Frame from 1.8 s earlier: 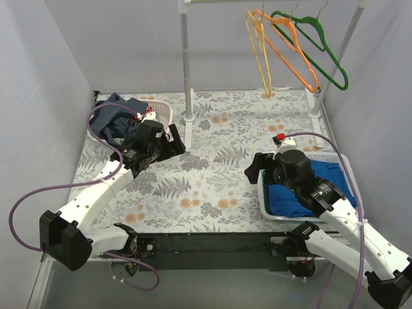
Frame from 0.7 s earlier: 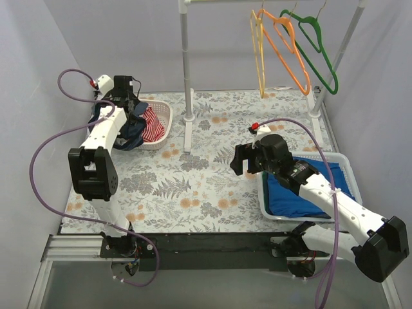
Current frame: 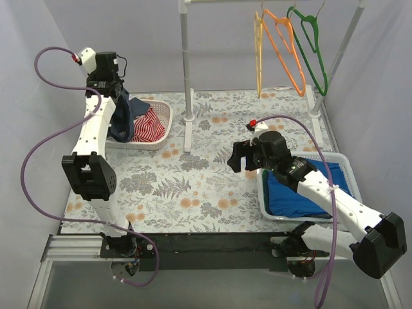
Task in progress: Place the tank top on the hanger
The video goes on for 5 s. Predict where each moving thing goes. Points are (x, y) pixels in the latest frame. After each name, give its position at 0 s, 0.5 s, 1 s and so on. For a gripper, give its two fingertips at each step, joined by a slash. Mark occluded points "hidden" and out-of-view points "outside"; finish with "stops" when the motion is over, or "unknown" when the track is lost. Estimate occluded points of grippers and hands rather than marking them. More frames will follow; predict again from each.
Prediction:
navy blue tank top: (124, 113) (136, 92) (169, 124) (202, 182) (203, 184) (203, 184) (203, 184) (203, 184) (205, 178) (202, 140) (200, 123)
robot's left gripper: (109, 86)/(111, 84) (104, 34)/(106, 32) (174, 71)/(176, 70) (192, 162)/(203, 158) (168, 162)/(180, 155) (175, 173)/(185, 169) (182, 178)/(192, 175) (178, 177)/(186, 174) (185, 151)/(187, 150) (163, 78)/(165, 77) (137, 32)/(139, 31)
robot's right gripper: (228, 161)/(246, 156) (226, 148)/(244, 142) (230, 144)/(248, 137) (227, 194)/(240, 190) (211, 202)/(224, 195) (218, 192)/(218, 192) (233, 170)/(233, 170) (232, 168)/(232, 168) (224, 132)/(224, 132) (233, 70)/(233, 70) (267, 34)/(267, 34)

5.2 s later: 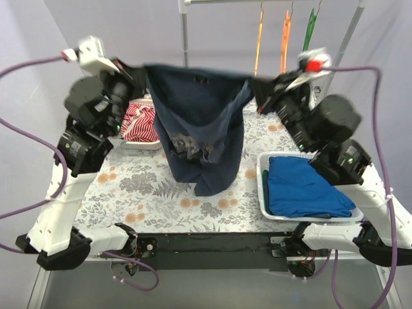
navy blue tank top: (200, 126) (201, 165) (202, 170) stops
robot's left gripper: (144, 67)/(146, 66) (173, 176)/(174, 176) (167, 162)/(182, 157) (169, 150)/(184, 145) (170, 144)/(185, 139) stops
robot's right gripper: (249, 77)/(249, 77) (238, 190)/(242, 189) (226, 175)/(237, 171) (236, 105)/(249, 101) (241, 65)/(254, 63) (242, 73)/(255, 72) (248, 77)/(261, 76) (255, 73)/(258, 73) (260, 73)/(260, 73) (262, 71)/(262, 71) (270, 66)/(270, 66)

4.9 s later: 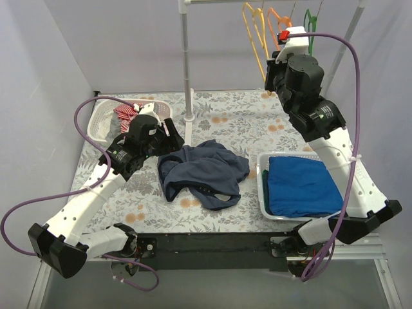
yellow plastic hanger: (259, 46) (250, 53) (241, 73) (228, 139) (224, 176) (225, 185) (226, 189) (227, 190) (227, 193) (225, 184) (216, 176)
robot's left gripper: (167, 144)/(183, 140) (167, 144)/(183, 140) (167, 139)/(183, 134) (165, 155)/(179, 151) (163, 184)/(169, 180) (163, 196)/(169, 192) (166, 189)/(167, 188) (167, 175)/(168, 174) (168, 166)/(170, 165) (169, 159)/(170, 159) (169, 155)/(171, 155)
robot's right gripper: (270, 66)/(270, 66) (267, 79)/(267, 79) (265, 97)/(265, 97) (254, 161)/(254, 161) (258, 184)/(258, 184) (260, 193)/(260, 193) (262, 197)/(262, 197) (263, 198)/(263, 198) (264, 195)/(264, 195) (261, 188)/(261, 188) (248, 183)/(248, 183)

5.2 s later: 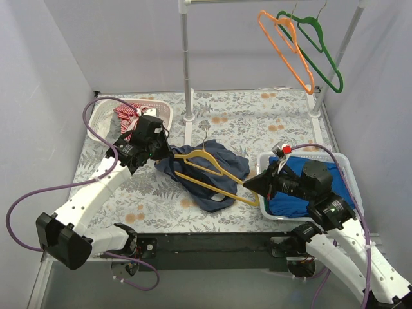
yellow plastic hanger: (210, 174) (202, 170) (195, 168) (192, 169) (192, 169) (192, 170) (191, 169) (189, 166) (188, 163) (187, 161) (186, 157)
robot's left gripper: (170, 150)/(171, 150) (172, 148)/(173, 147) (173, 142)/(174, 141) (169, 138)/(181, 136) (178, 142)/(189, 142) (183, 144)/(191, 144) (183, 144)/(185, 144) (172, 140)/(174, 140) (171, 138)/(173, 138) (171, 137)/(172, 136) (167, 131)/(169, 131)
robot's right gripper: (243, 183)/(243, 183) (237, 178)/(237, 178) (224, 180)/(224, 180) (222, 177)/(222, 177) (222, 176)/(222, 176) (222, 176)/(222, 176) (224, 175)/(228, 172) (239, 171)/(246, 168) (222, 204)/(228, 201) (218, 190)/(228, 187) (218, 176)/(218, 176)

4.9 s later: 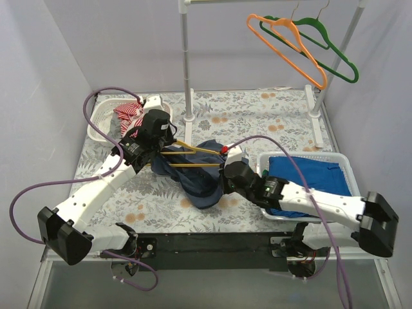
robot's left gripper: (168, 132)/(170, 132) (166, 131)/(167, 130) (166, 131)/(168, 131) (166, 131)/(168, 131) (165, 133)/(167, 133) (164, 133)/(166, 133) (164, 133)/(166, 133) (164, 133)/(166, 133) (164, 133)/(166, 133) (160, 137)/(162, 137) (160, 138)/(161, 137)
robot's right gripper: (218, 179)/(218, 179) (221, 186)/(224, 185) (211, 199)/(216, 197) (207, 190)/(217, 188) (210, 192)/(210, 192) (218, 191)/(218, 191) (219, 193)/(227, 191) (220, 199)/(229, 198) (224, 191)/(224, 191) (234, 181)/(234, 181) (230, 177)/(230, 177)

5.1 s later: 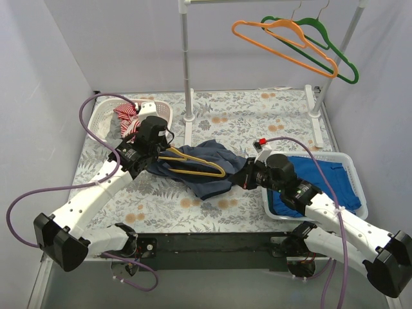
navy blue tank top: (200, 168) (200, 167) (200, 167) (201, 167) (203, 167) (203, 167) (203, 166) (201, 164) (205, 159) stops
yellow plastic hanger: (181, 163) (181, 163) (181, 159) (182, 155) (184, 154) (189, 149) (197, 146) (211, 142) (226, 136) (230, 132) (230, 129)
robot's left gripper: (160, 138)/(161, 137) (160, 138)/(162, 138) (162, 134)/(164, 134) (163, 127)/(165, 127) (163, 124)/(165, 124) (170, 117)/(173, 117) (177, 111)/(179, 111) (193, 101)/(201, 101) (195, 94)/(225, 95) (186, 88)/(211, 88) (217, 83)/(236, 85)
robot's right gripper: (230, 177)/(230, 177) (229, 169)/(229, 169) (209, 158)/(209, 158) (205, 155)/(214, 151) (214, 157)/(223, 151) (208, 163)/(217, 153) (205, 162)/(214, 152) (228, 150)/(228, 150) (245, 151)/(245, 151) (252, 147)/(252, 147) (245, 148)/(245, 148)

